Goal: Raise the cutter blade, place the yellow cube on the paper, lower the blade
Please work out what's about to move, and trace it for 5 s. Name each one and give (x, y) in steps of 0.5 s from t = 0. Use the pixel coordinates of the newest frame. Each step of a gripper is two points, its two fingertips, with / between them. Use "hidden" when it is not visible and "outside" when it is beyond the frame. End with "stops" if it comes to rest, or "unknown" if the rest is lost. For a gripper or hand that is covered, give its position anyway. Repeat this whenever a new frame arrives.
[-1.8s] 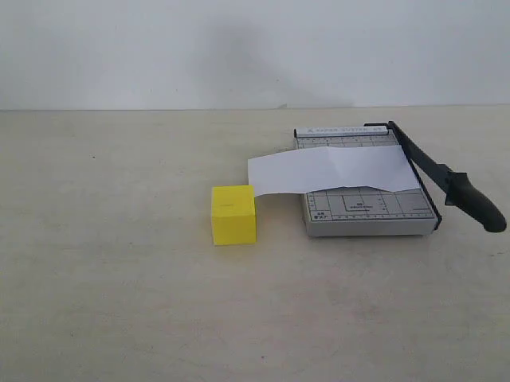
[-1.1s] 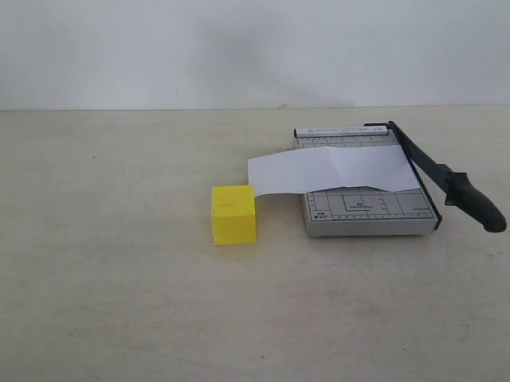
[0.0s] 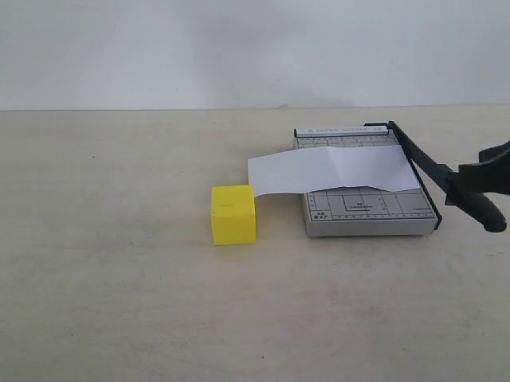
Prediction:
black cutter blade with handle: (453, 180) (453, 180) (453, 180) (454, 178) (455, 158) (457, 119) (456, 103) stops
robot's right gripper: outside (506, 185)/outside outside outside outside outside outside outside outside outside outside

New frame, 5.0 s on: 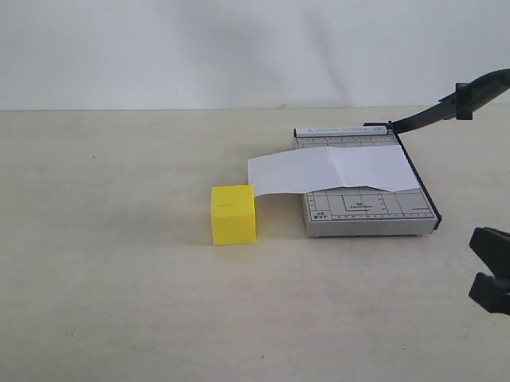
white paper strip: (333, 169) (333, 169) (333, 169) (333, 169) (338, 169) (358, 169) (361, 169) (365, 169) stops
robot's left gripper: outside outside (199, 141)/(202, 142) (323, 152)/(326, 152) (332, 169)/(335, 169) (363, 171)/(365, 171) (365, 170)/(367, 171) (372, 145)/(374, 145) (296, 102)/(299, 102) (244, 139)/(247, 139) (223, 190)/(271, 187)

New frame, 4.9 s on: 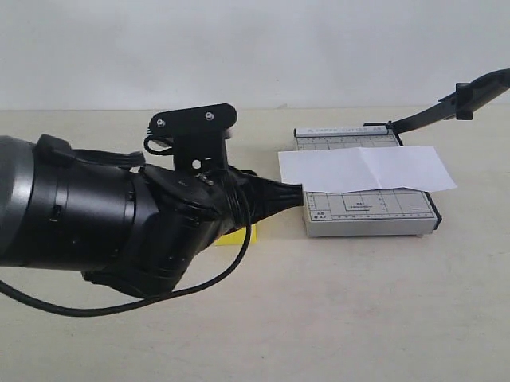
yellow cube: (233, 215) (233, 212) (233, 209) (232, 208) (233, 207) (264, 193) (316, 171) (357, 154) (357, 158) stops
robot's left gripper: (232, 191)/(260, 189) (215, 193)/(270, 185) (232, 186)/(284, 183) (212, 179)/(263, 170) (213, 186)/(264, 182) (215, 188)/(258, 185) (299, 99)/(345, 87) (339, 129)/(383, 131) (347, 136)/(390, 144) (343, 104)/(399, 111) (401, 51)/(405, 52)

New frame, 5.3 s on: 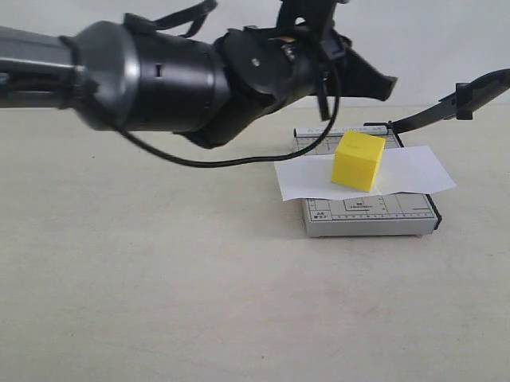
robot's left gripper: (344, 48)/(347, 49) (217, 48)/(220, 51) (67, 105)/(70, 108) outside outside stops

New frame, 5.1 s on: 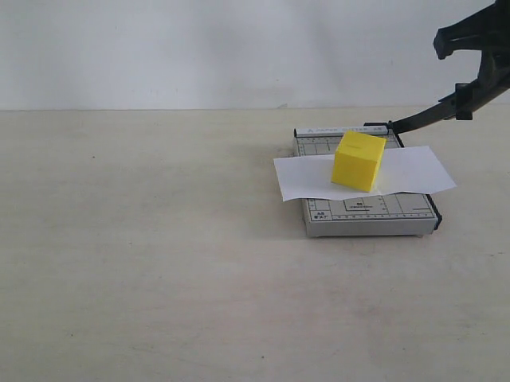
black cutter blade with handle: (456, 103) (456, 135) (456, 166) (450, 188) (446, 199) (444, 205) stops
robot's right gripper: outside outside outside outside outside (507, 239)/outside (494, 240)/outside (474, 202)/outside outside outside outside

